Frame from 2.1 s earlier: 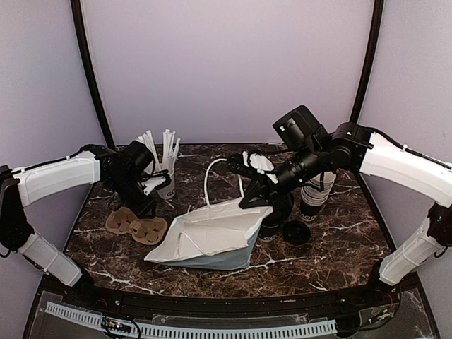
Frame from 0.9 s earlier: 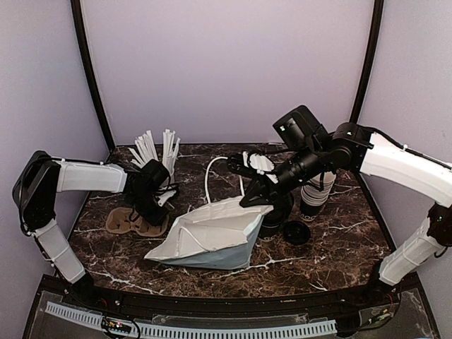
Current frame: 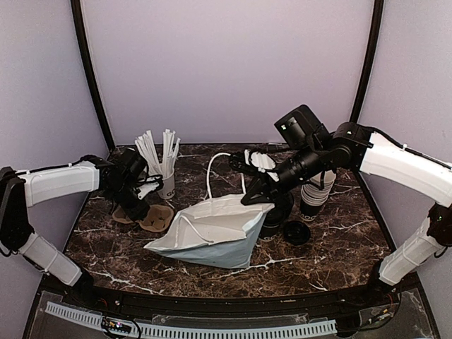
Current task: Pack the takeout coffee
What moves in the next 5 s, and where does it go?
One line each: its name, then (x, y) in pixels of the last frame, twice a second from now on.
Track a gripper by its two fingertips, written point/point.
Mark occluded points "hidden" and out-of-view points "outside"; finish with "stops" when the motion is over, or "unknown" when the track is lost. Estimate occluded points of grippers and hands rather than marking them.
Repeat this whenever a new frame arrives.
pale blue paper bag: (215, 234) (216, 233) (216, 232) (216, 232) (216, 232) (216, 232) (216, 230) (216, 230) (216, 232) (215, 228) (215, 219)
brown cardboard cup carrier: (143, 216) (143, 216) (142, 217) (143, 223) (145, 228) (145, 228) (145, 228) (145, 228) (139, 212) (135, 181) (142, 133)
robot's left gripper: (137, 205)/(145, 216) (131, 199)/(141, 208) (125, 210)/(127, 212) (134, 228)/(136, 231) (139, 220)/(143, 227) (145, 214)/(153, 227) (142, 217)/(151, 229) (145, 224)/(151, 232) (144, 221)/(149, 227) (131, 181)/(137, 187) (136, 128)/(141, 134)
robot's right gripper: (243, 202)/(243, 202) (246, 201)/(246, 200) (248, 201)/(248, 200) (248, 201)/(248, 201) (248, 201)/(248, 201) (249, 201)/(249, 200) (248, 200)/(248, 200) (248, 200)/(248, 200) (248, 200)/(248, 200) (246, 201)/(246, 201) (241, 192)/(239, 176)

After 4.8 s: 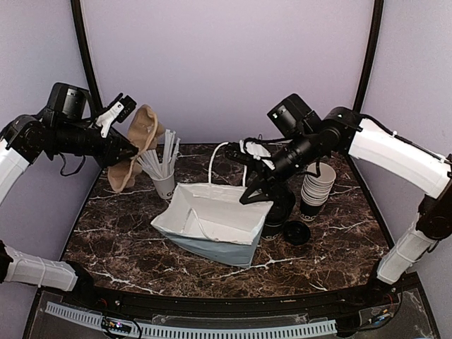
pale blue paper bag: (214, 222) (217, 214) (216, 214) (216, 216) (211, 230) (212, 227) (213, 227) (210, 227) (204, 231) (201, 233) (197, 235)
brown cardboard cup carrier: (134, 148) (156, 107) (168, 99) (177, 99) (199, 123) (211, 152) (216, 175) (211, 193) (210, 216) hidden hidden
robot's left gripper: (132, 146)/(137, 151) (150, 105)/(154, 110) (165, 94)/(169, 98) (169, 96)/(172, 100) (197, 123)/(199, 128) (205, 149)/(205, 155) (214, 170)/(215, 176) (207, 190)/(208, 198) (209, 219)/(210, 228) (205, 228)/(207, 237) (201, 247)/(202, 255)
robot's right gripper: (242, 202)/(240, 190) (244, 190)/(242, 173) (216, 202)/(215, 178) (206, 202)/(206, 197) (213, 238)/(212, 238) (253, 223)/(237, 193) (320, 178)/(318, 155) (323, 186)/(327, 168) (326, 187)/(330, 168) (326, 189)/(329, 170) (326, 193)/(329, 173)

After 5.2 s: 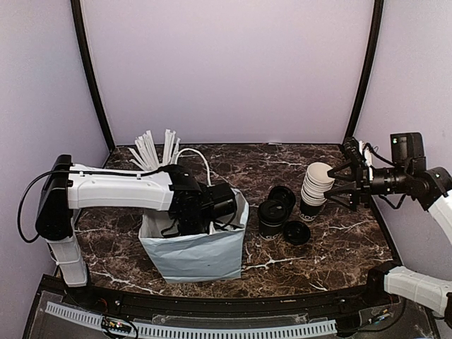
robot's left gripper: (200, 253)/(201, 261) (197, 258)/(198, 266) (196, 251)/(200, 269) (199, 229)/(204, 249) (197, 205)/(201, 227) (163, 158)/(174, 179) (145, 116)/(172, 109) (144, 93)/(166, 71) (147, 91)/(170, 71) (149, 119)/(170, 131) (141, 147)/(163, 161)
robot's right gripper: (326, 194)/(329, 174) (325, 194)/(328, 174) (324, 194)/(328, 175) (324, 194)/(328, 175) (322, 194)/(326, 176) (322, 193)/(326, 176) (321, 190)/(327, 176) (325, 183)/(332, 173) (324, 182)/(331, 173) (321, 181)/(326, 168) (289, 202)/(290, 182)

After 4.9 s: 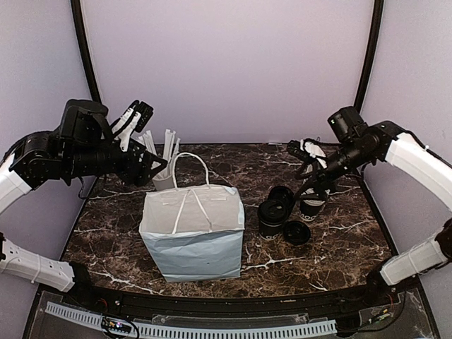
black lidded coffee cup: (270, 220) (270, 220) (270, 220) (270, 220) (270, 221) (269, 221) (269, 221) (267, 209) (267, 177) (268, 149) (257, 169)
robot's left gripper: (145, 149)/(166, 163) (139, 144)/(162, 157) (147, 149)/(170, 163) (145, 149)/(168, 163) (144, 152)/(167, 166) (144, 152)/(167, 166) (143, 153)/(166, 167) (140, 152)/(164, 165) (139, 144)/(162, 158) (173, 164)/(184, 177) (153, 154)/(163, 168)
robot's right gripper: (295, 198)/(296, 178) (278, 210)/(276, 186) (278, 219)/(274, 196) (275, 222)/(270, 200) (273, 223)/(268, 201) (273, 225)/(268, 203) (273, 226)/(268, 205) (271, 215)/(267, 194) (282, 175)/(280, 151) (290, 149)/(284, 122) (286, 171)/(273, 141)

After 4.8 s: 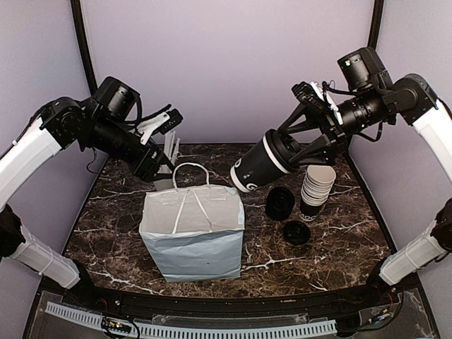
pale blue paper bag: (194, 232) (194, 232) (194, 232) (199, 229) (203, 217) (213, 228) (228, 253) (227, 253) (224, 256) (224, 259) (228, 258)
brown cardboard cup carrier: hidden hidden hidden hidden (198, 225) (205, 239) (224, 249) (220, 249) (220, 252) stops
black lidded coffee cup: (264, 162) (240, 184) (218, 198) (210, 191) (214, 206) hidden hidden hidden (247, 241) (250, 246) (246, 242)
robot's left gripper: (166, 162)/(176, 175) (160, 179)/(167, 191) (176, 190)/(178, 195) (173, 183)/(173, 183) (180, 179)/(180, 180) (185, 163)/(192, 173) (195, 187)/(204, 194) (206, 200)/(215, 207) (210, 207)/(218, 213) (213, 216)/(221, 222) (214, 217)/(222, 223)
robot's right gripper: (290, 162)/(280, 134) (255, 190)/(244, 160) (234, 206)/(225, 176) (216, 185)/(209, 153) (223, 209)/(211, 180) (247, 241)/(231, 213) (269, 253)/(253, 227) (257, 250)/(242, 225) (268, 257)/(253, 233) (265, 258)/(251, 235) (250, 252)/(235, 227)

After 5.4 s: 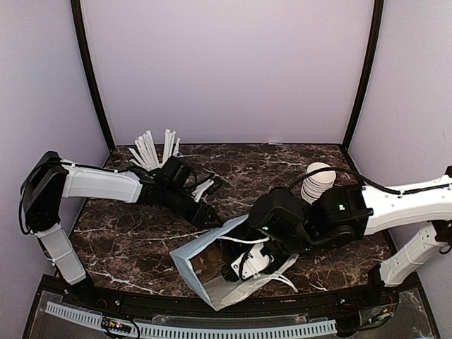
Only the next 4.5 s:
pale blue paper bag: (232, 261) (234, 262) (236, 261) (238, 263) (239, 264) (247, 268) (250, 270) (250, 268) (248, 264) (247, 262)
brown cardboard cup carrier: (222, 255) (224, 257) (223, 255) (225, 257) (227, 257) (235, 261) (239, 263) (238, 260) (235, 255) (234, 253)
black lidded coffee cup: (242, 242) (241, 245) (238, 243) hidden hidden (249, 251) (251, 252) hidden hidden hidden
robot's left gripper: (215, 220)/(222, 225) (218, 223)/(224, 228) (218, 225)/(225, 230) (218, 226)/(225, 230) (217, 226)/(224, 230) (215, 227)/(222, 231) (213, 195)/(220, 200) (215, 180)/(216, 193) (223, 223)/(226, 241) (228, 220)/(232, 234)
robot's right gripper: (252, 257)/(237, 233) (250, 254)/(236, 230) (250, 254)/(236, 230) (250, 255)/(236, 232) (251, 254)/(236, 231) (259, 260)/(244, 237) (265, 261)/(250, 239) (264, 258)/(250, 235) (260, 254)/(247, 231) (260, 253)/(247, 229)

